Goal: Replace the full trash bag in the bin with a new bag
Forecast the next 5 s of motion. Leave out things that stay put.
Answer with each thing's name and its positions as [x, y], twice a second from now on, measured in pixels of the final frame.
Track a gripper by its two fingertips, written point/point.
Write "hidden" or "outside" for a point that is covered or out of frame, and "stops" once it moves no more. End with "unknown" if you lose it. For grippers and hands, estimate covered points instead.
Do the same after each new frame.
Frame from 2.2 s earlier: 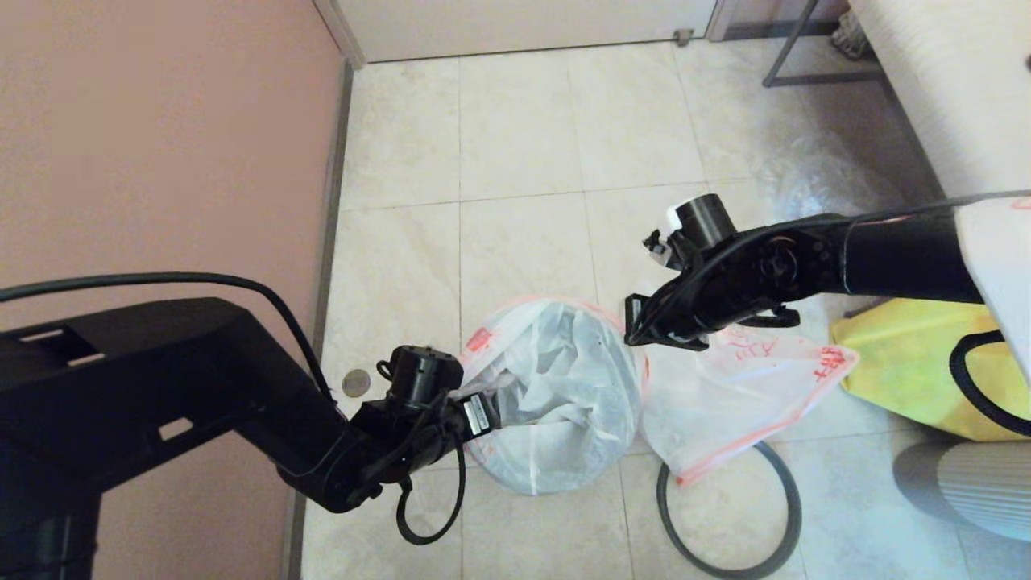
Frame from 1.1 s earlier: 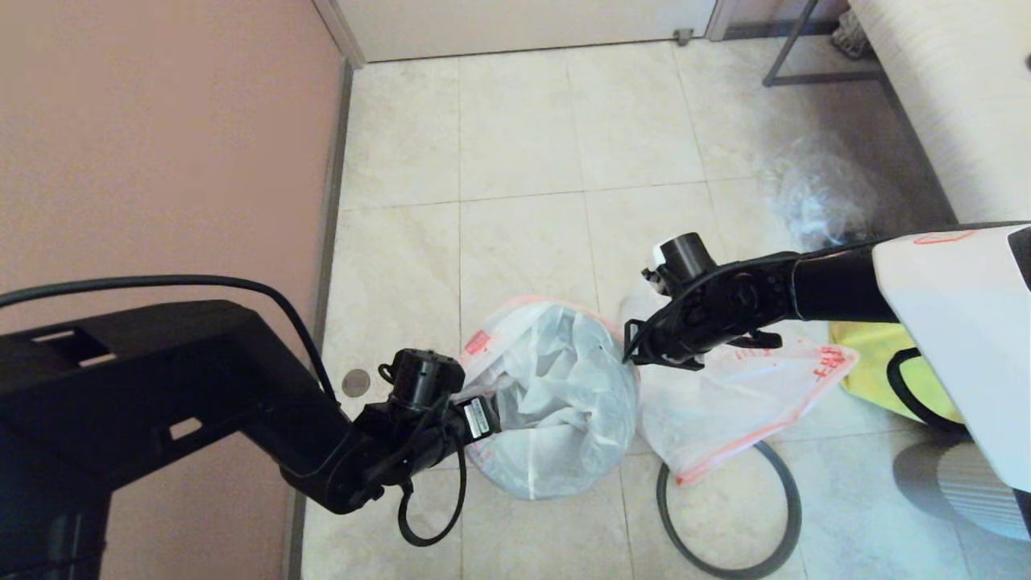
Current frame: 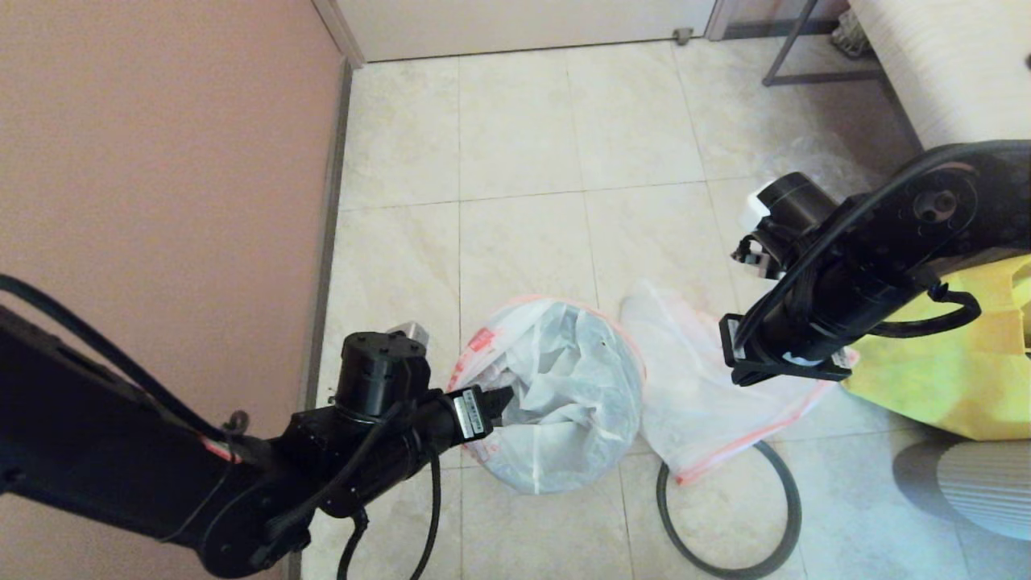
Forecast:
gray trash bin: [549, 408] [549, 408] [549, 408] [549, 408] [546, 411] [542, 417] [538, 422] [534, 423] stops
new white trash bag: [546, 396] [546, 396] [545, 396] [546, 396] [542, 402] [537, 411] [532, 420] [526, 422] [524, 420] stops
robot's left gripper: [452, 407]/[512, 393] [481, 384]/[485, 384] [500, 357]/[501, 357] [486, 338]/[487, 338] [457, 312]/[458, 312] [472, 347]/[474, 347] [493, 388]/[494, 389] [471, 389]/[472, 390] [443, 362]/[444, 362] [435, 354]/[436, 355] [426, 377]/[427, 377]
robot's right gripper: [735, 376]/[737, 376] [683, 384]/[685, 384] [643, 397]/[660, 396] [598, 406]/[654, 411] [594, 419]/[635, 423] [616, 422]/[619, 422] [619, 421]/[622, 422] [619, 427]/[622, 427] [617, 427]/[621, 427] [622, 425]/[625, 425] [619, 413]/[623, 413]

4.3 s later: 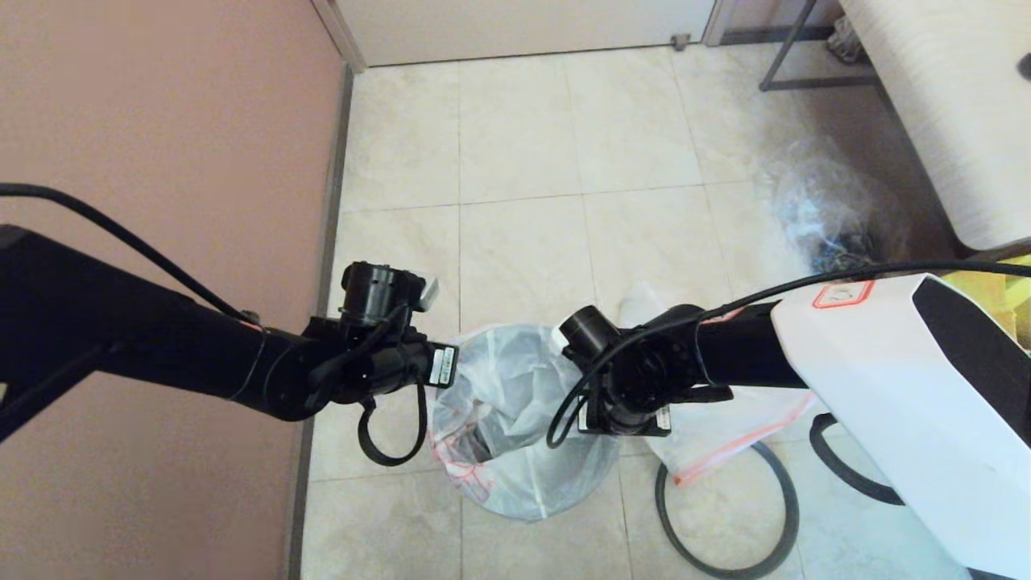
robot's left gripper: [436, 354]/[437, 354] [433, 375]/[434, 375] [414, 351]/[415, 352] [402, 322]/[404, 323] [395, 314]/[396, 314] [385, 297]/[386, 298] [367, 284]/[369, 284] [348, 266]/[350, 266] [339, 244]/[340, 244] [339, 244]/[340, 244] [351, 252]/[353, 252]
robot's right gripper: [621, 426]/[624, 427] [622, 418]/[625, 418] [616, 402]/[620, 402] [594, 403]/[632, 400] [587, 405]/[656, 397] [578, 395]/[582, 394] [490, 418]/[492, 418] [522, 433]/[523, 432] [543, 432]/[544, 431] [519, 430]/[520, 430] [606, 491]/[608, 490]

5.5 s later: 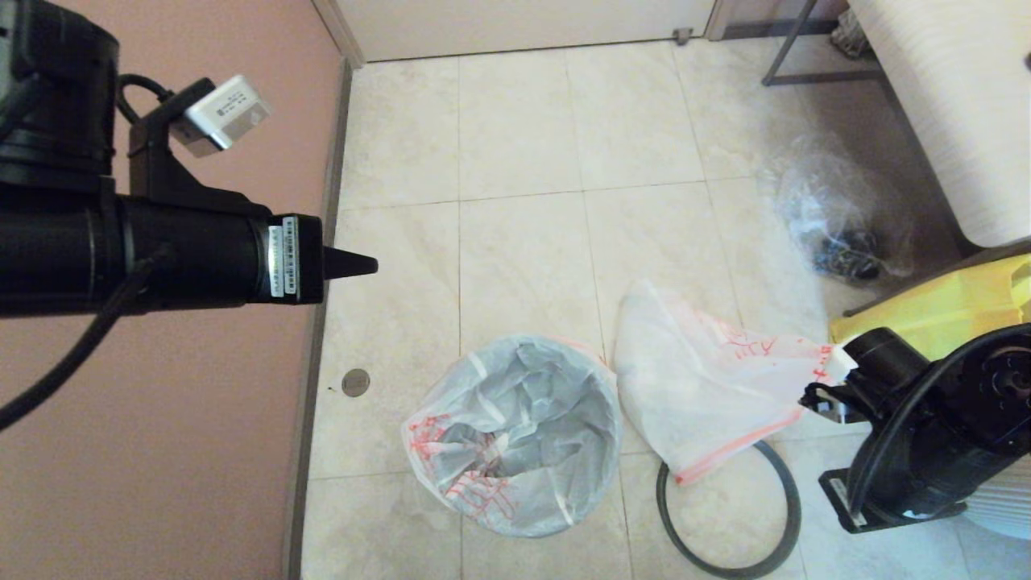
gray bin rim ring: [728, 506] [728, 506] [728, 506] [728, 506] [728, 508] [752, 517] [806, 481] [763, 392] [611, 366] [539, 409] [523, 428]
robot's left gripper: [371, 265]/[372, 265] [391, 281]/[392, 281] [408, 292]/[409, 292] [417, 290]/[418, 290] [418, 291]/[420, 292] [415, 296]/[416, 296] [398, 280]/[400, 280] [389, 269]/[391, 269] [386, 265]/[388, 265] [380, 260]/[381, 260] [375, 254]/[377, 255]
robot's right gripper: [843, 519]/[845, 519] [827, 475]/[828, 475] [795, 476]/[796, 475] [772, 479]/[798, 469] [784, 478]/[786, 478] [824, 509]/[826, 508] [914, 473]/[917, 472] [926, 373]/[930, 372] [709, 336]/[712, 335] [625, 371]/[628, 370] [610, 386]/[613, 385]

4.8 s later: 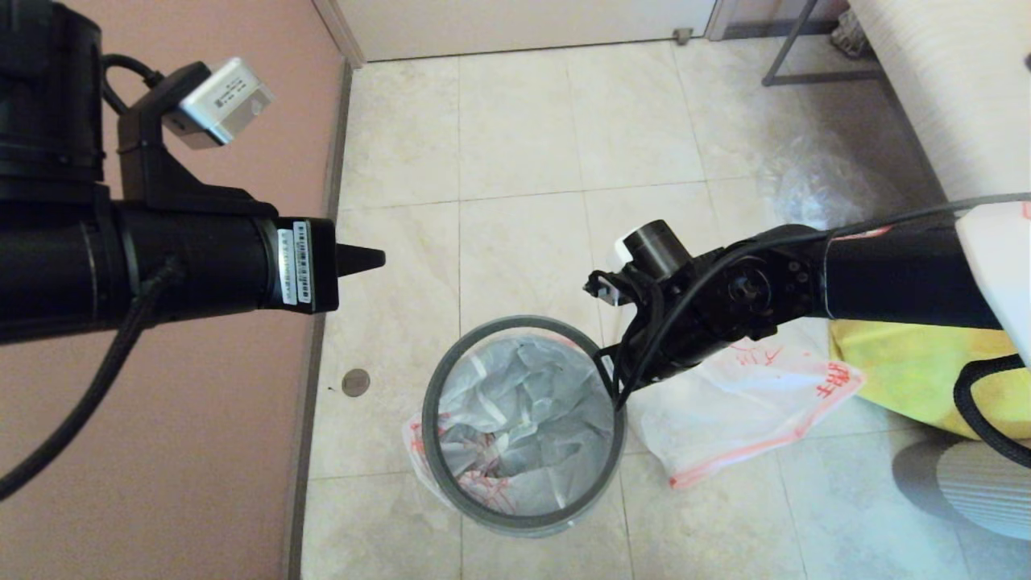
gray bin rim ring: [524, 422] [522, 435] [519, 438] [515, 438] [520, 433] [520, 435] [514, 445] [515, 444] [520, 432] stops
robot's left gripper: [377, 257]/[379, 257] [372, 252]/[373, 252] [372, 251]/[373, 251] [371, 250]/[373, 250] [369, 249]/[371, 249] [368, 248]/[370, 249] [367, 247]/[369, 247] stops

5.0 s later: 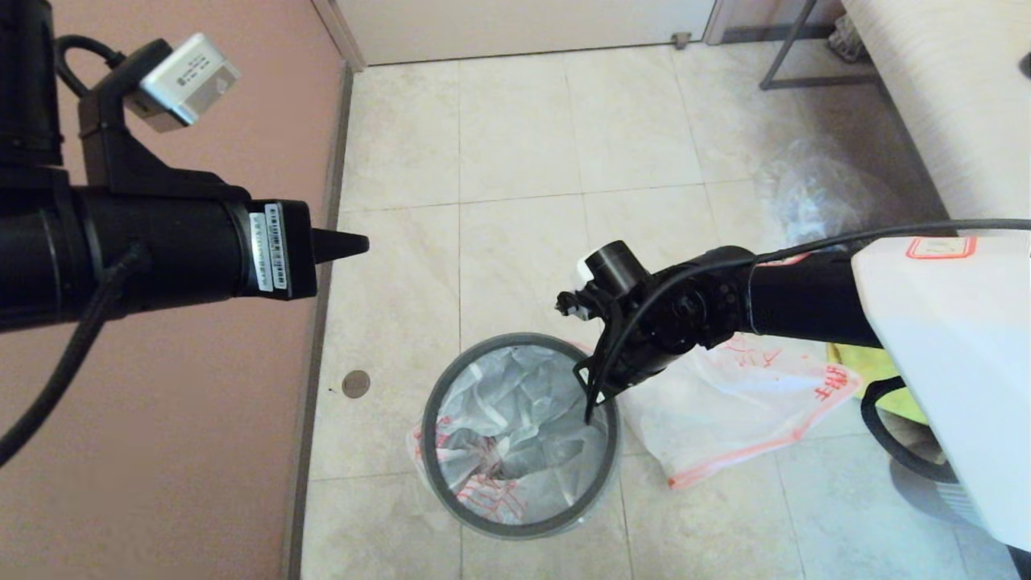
gray trash bin: [527, 437] [536, 433] [535, 433] [535, 434] [533, 435] [532, 435] [541, 420] [562, 403] stops
new white trash bag: [517, 435] [531, 433] [528, 432] [526, 433] [525, 433] [524, 433] [535, 417] [559, 399] stops
gray bin rim ring: [520, 433] [520, 440] [524, 436] [535, 438] [530, 435] [529, 434] [536, 430] [552, 428] [561, 417] [564, 404] [560, 395]
robot's left gripper: [361, 242]/[363, 242] [361, 242]/[363, 242] [361, 241]/[362, 241] [360, 241]/[362, 241] [360, 240]/[361, 240] [360, 240]/[361, 240] [366, 245]/[368, 245] [389, 264]/[391, 264] [397, 271]/[398, 271] stops
robot's right gripper: [603, 383]/[605, 381] [600, 383]/[602, 381] [607, 379]/[609, 378] [615, 385]/[617, 383] [610, 380]/[612, 379] [606, 383]/[608, 381] [621, 382]/[623, 380] [630, 385]/[632, 384] [648, 370]/[650, 369] [648, 357]/[650, 356] [644, 356]/[646, 355]

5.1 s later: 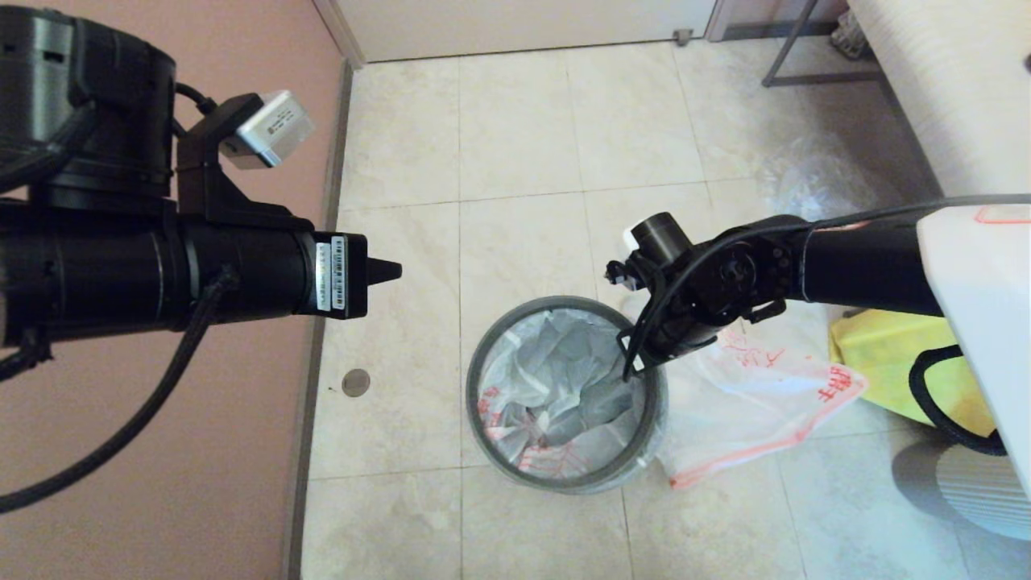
gray bin rim ring: [562, 392] [574, 389] [575, 393] [576, 392] [577, 392] [577, 392] [577, 392] [580, 395] [583, 398] stops
robot's left gripper: [395, 269]/[397, 269] [394, 268]/[395, 268] [396, 269]/[397, 269] [395, 268]/[396, 268] [396, 269]/[397, 269] [417, 283]/[418, 283] [485, 348]/[486, 348] [507, 402]/[508, 402] [511, 418]/[512, 418] [504, 381]/[505, 381] [378, 322]/[380, 323]
robot's right gripper: [647, 351]/[649, 350] [657, 348]/[660, 347] [656, 350]/[658, 349] [655, 352]/[657, 351] [639, 363]/[669, 349] [629, 361]/[668, 357] [639, 382]/[640, 382] [641, 397]/[642, 398] [639, 402]/[639, 402] [675, 386]/[676, 386] [876, 410]/[878, 410]

